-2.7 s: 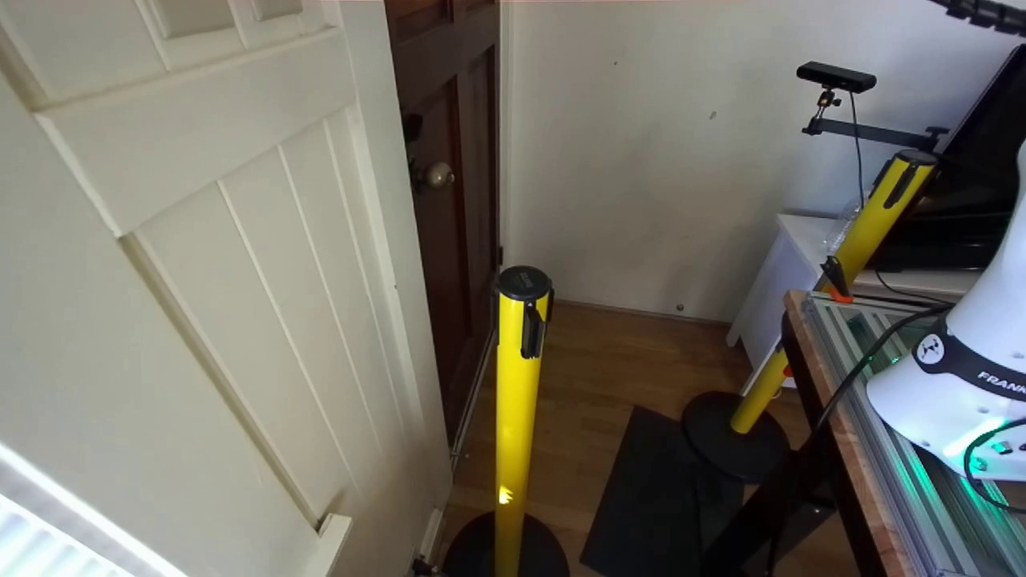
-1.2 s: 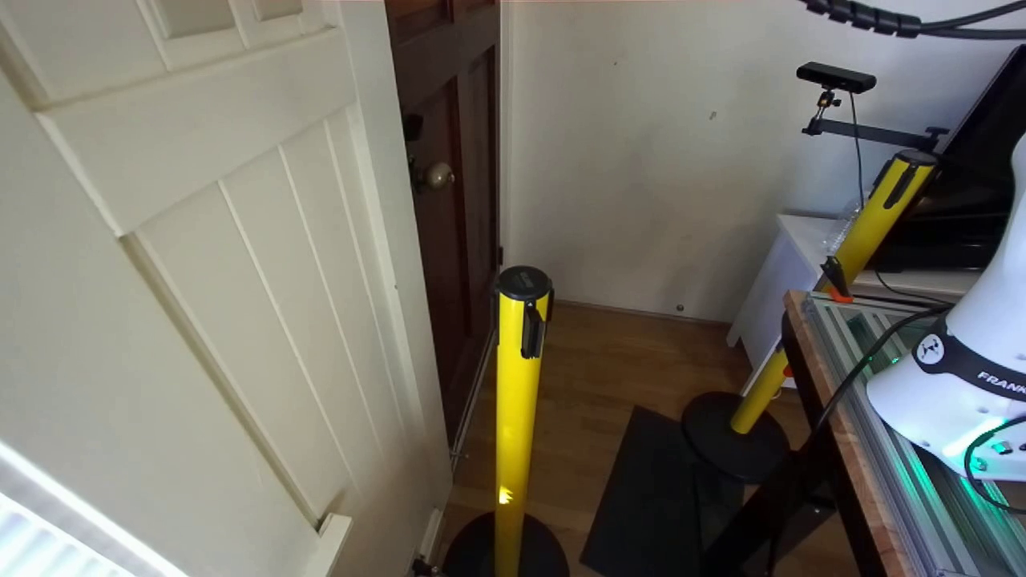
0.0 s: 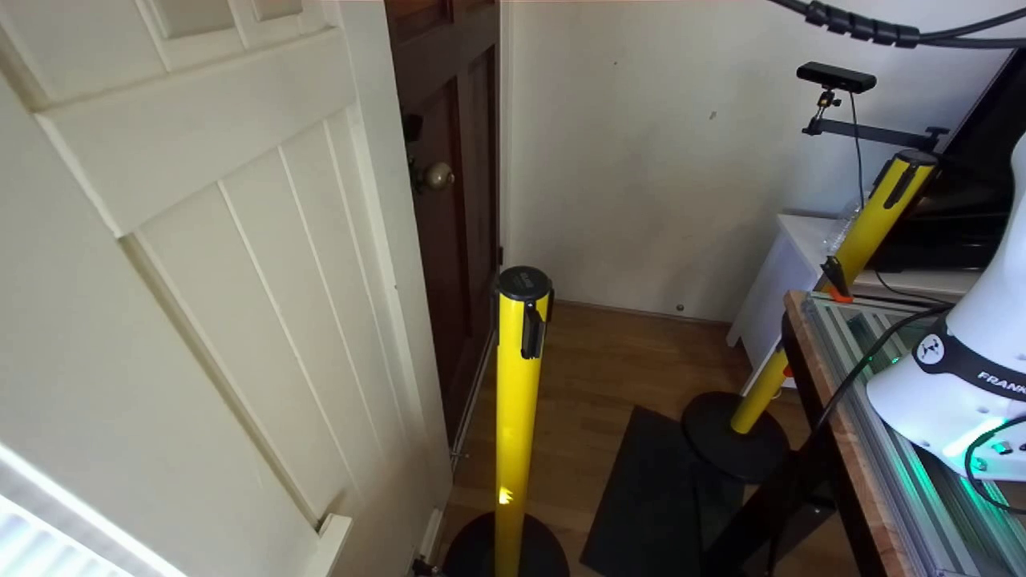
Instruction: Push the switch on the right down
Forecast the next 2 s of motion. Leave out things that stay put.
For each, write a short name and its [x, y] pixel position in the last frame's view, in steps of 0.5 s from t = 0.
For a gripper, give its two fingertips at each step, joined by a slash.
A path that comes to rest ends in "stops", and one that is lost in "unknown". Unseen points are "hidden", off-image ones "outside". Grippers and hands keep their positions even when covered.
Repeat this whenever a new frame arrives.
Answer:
black two-finger robot gripper: outside outside [311, 82]/[333, 71] [335, 132]/[368, 100] outside

